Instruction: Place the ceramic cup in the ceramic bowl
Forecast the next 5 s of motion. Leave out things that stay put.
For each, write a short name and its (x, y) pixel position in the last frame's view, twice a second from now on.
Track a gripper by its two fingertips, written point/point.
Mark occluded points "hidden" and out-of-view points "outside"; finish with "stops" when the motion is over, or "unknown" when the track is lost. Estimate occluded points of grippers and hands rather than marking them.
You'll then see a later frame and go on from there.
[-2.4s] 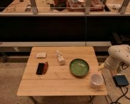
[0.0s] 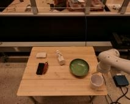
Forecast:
white ceramic cup: (97, 81) (97, 81) (97, 81) (97, 81) (97, 81) (97, 81) (97, 81) (97, 81) (97, 81) (96, 79) (95, 75)
robot's right gripper: (105, 77)/(92, 75) (104, 67)/(91, 65) (104, 62)/(91, 59) (113, 70)/(99, 66) (120, 80)/(104, 75) (119, 84)/(103, 79) (116, 84)/(100, 80) (112, 82)/(97, 78) (110, 81)/(96, 78) (106, 83)/(94, 81) (100, 81)/(96, 80)

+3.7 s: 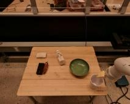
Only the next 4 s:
white ceramic cup: (97, 81) (97, 81) (96, 77) (94, 73) (93, 68) (89, 66) (85, 64) (83, 64) (83, 65)
robot's right gripper: (111, 81)/(96, 78) (109, 82)/(95, 79) (104, 84)/(94, 82) (98, 78)/(96, 77) (96, 70)/(94, 70) (93, 65)/(90, 65) (88, 66)/(85, 66) (89, 67)/(81, 67) (90, 66)/(79, 67)

